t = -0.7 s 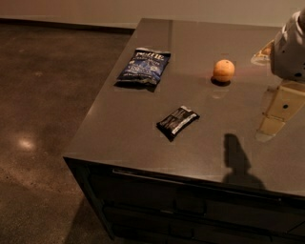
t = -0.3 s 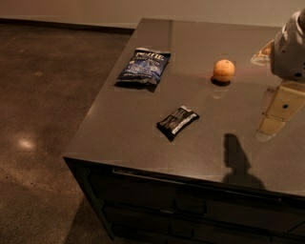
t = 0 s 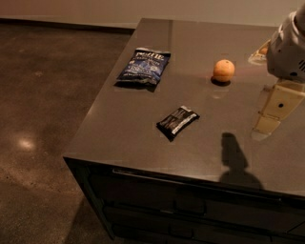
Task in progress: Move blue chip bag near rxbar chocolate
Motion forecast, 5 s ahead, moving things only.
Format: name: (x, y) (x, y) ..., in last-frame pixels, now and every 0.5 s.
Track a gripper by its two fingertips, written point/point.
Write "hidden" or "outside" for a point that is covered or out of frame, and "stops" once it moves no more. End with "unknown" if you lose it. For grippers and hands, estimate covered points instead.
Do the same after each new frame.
blue chip bag: (144, 67) (144, 67) (144, 67) (144, 67) (144, 67) (144, 67) (144, 67) (144, 67) (146, 66) (149, 67) (154, 68)
robot gripper: (258, 137)/(251, 60) (222, 125)/(221, 54) (191, 111)/(197, 49) (166, 96)/(177, 45) (149, 89)/(165, 49) (140, 92)/(160, 56) (134, 95)/(155, 63) (137, 91)/(150, 70) (142, 83)/(148, 73) (148, 75)/(150, 72) (154, 71)/(156, 68)

